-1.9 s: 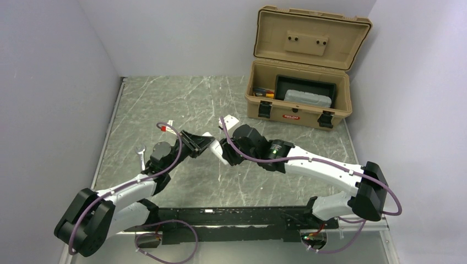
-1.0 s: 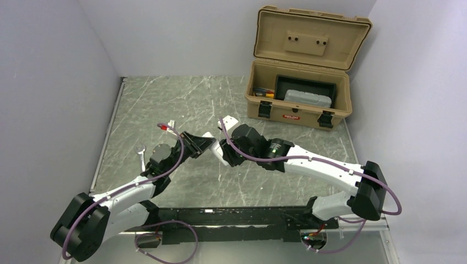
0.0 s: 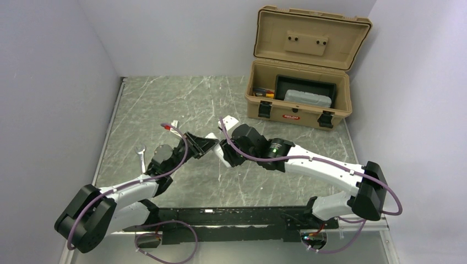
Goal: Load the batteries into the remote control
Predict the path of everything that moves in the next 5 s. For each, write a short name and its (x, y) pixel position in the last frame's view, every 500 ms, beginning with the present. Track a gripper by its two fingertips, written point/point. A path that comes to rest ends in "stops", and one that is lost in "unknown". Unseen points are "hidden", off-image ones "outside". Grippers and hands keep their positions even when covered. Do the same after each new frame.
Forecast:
robot's right gripper: (224, 157)/(230, 152) (224, 155)/(231, 149) (223, 152)/(234, 143) (235, 154)/(246, 146) (231, 164)/(239, 158) (227, 164)/(236, 159) (225, 161)/(230, 158) stops

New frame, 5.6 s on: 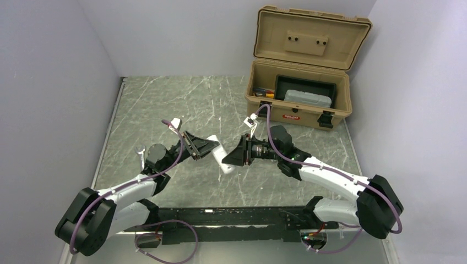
white remote control: (220, 154) (222, 157) (231, 154) (232, 157) (232, 161) (231, 164) stops
robot's left gripper: (219, 144)/(219, 142) (218, 145)/(219, 141) (208, 143)/(212, 138) (199, 148)/(206, 143) (190, 149)/(201, 145) (184, 151)/(197, 147) (160, 134)/(178, 129) (155, 136)/(175, 131) (149, 132)/(170, 127) (159, 144)/(179, 142) (159, 145)/(179, 143)
robot's right gripper: (222, 160)/(225, 159) (223, 160)/(225, 158) (233, 158)/(236, 156) (241, 161)/(244, 160) (240, 168)/(243, 166) (233, 167)/(236, 164) (232, 171)/(236, 167) (230, 173)/(238, 166) (218, 181)/(230, 171) (247, 158)/(266, 153) (253, 162)/(273, 158)

